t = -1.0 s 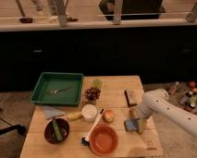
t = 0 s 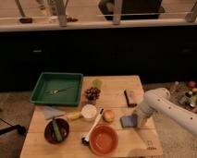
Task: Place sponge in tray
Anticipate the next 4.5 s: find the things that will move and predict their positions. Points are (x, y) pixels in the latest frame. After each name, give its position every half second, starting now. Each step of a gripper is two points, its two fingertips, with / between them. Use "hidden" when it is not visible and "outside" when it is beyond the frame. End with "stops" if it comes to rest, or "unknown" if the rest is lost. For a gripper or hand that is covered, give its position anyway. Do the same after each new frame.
blue sponge: (130, 121) (130, 121) (130, 121) (131, 120) (132, 117) (132, 113) (127, 110) (122, 106) (117, 103) (112, 99)
robot's right gripper: (137, 123)/(135, 120) (137, 122)/(136, 121) (137, 122)/(136, 121) (137, 122)/(137, 121) (139, 118)/(139, 116) (140, 115)/(139, 114) (140, 111)/(139, 109) (139, 108)/(139, 107) (129, 103)/(128, 102) (121, 99)/(121, 98)

